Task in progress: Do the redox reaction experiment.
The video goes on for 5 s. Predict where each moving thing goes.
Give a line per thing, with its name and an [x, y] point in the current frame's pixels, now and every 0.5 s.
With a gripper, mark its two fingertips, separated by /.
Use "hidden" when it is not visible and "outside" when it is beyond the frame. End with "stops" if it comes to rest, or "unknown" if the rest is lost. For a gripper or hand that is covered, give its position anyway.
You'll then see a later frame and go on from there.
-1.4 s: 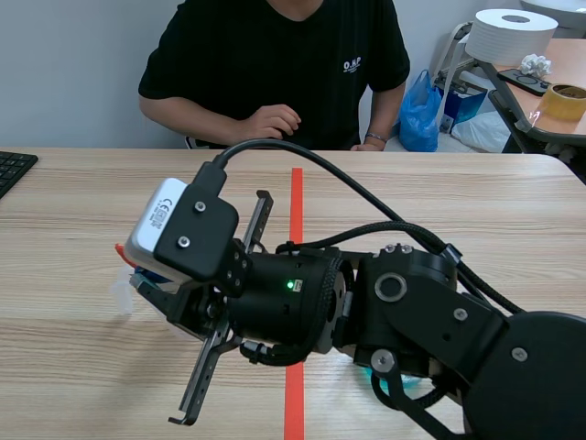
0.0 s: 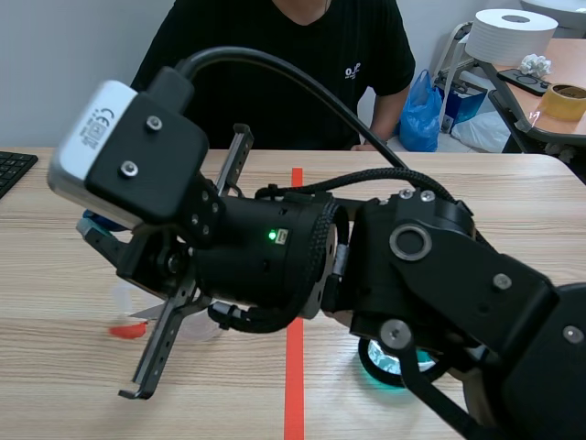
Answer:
metal strip with red clip: [158, 315] [157, 311] [157, 310] [157, 310] [157, 310] [157, 310] [157, 310] [157, 310] [159, 302] [163, 287] [164, 261]
robot's right gripper: [88, 226]/[89, 225] [60, 76]/[61, 75] outside outside [48, 109]/[176, 7] [149, 317]/[202, 189] [146, 362]/[189, 246] [108, 320]/[156, 215] [132, 309]/[159, 243] [136, 273]/[139, 267] [139, 219]/[141, 216]

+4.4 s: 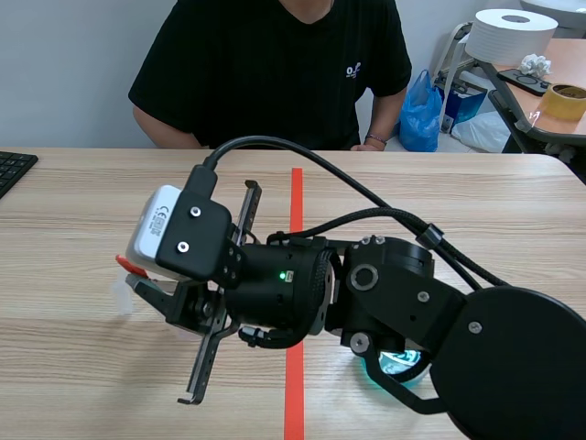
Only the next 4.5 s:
metal strip with red clip: [162, 291] [165, 269] [160, 233] [190, 136] [286, 126] [374, 185] [411, 202] [434, 212] stops
robot's right gripper: [136, 280]/[143, 263] [141, 239]/[143, 236] [132, 180]/[134, 178] [159, 58]/[162, 57] [272, 41]/[275, 40] [364, 116]/[366, 113] [434, 145]/[437, 143] [437, 152]/[439, 149] stops

